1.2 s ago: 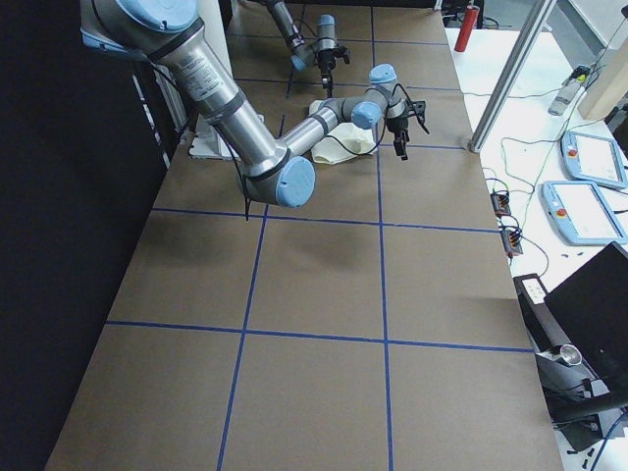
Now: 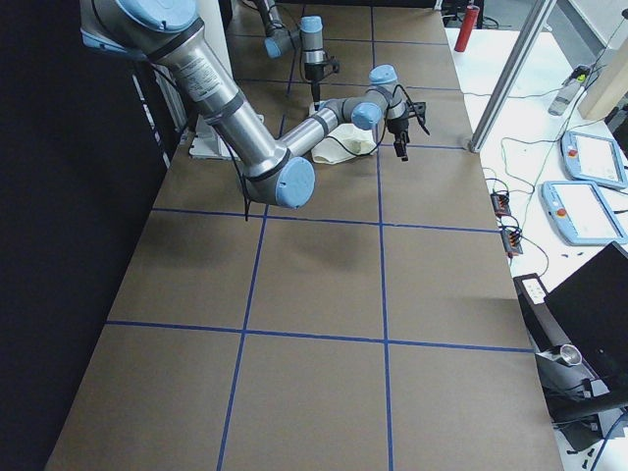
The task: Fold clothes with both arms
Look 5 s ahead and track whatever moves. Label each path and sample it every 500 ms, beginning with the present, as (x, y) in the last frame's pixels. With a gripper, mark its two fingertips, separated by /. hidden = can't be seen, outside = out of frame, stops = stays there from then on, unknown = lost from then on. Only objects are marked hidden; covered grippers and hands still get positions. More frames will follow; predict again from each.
robot's left gripper: (318, 106)/(318, 111) (319, 105)/(320, 112) (315, 108)/(315, 116) (315, 107)/(314, 115) (333, 81)/(330, 90) (364, 43)/(358, 53) outside/(373, 9) outside outside outside outside
robot's right gripper: (407, 144)/(406, 160) (407, 144)/(406, 160) (407, 144)/(406, 161) (407, 144)/(405, 161) (409, 148)/(410, 166) (418, 175)/(425, 195) (414, 230)/(426, 258) (377, 292)/(378, 327) (359, 319)/(359, 356) stops

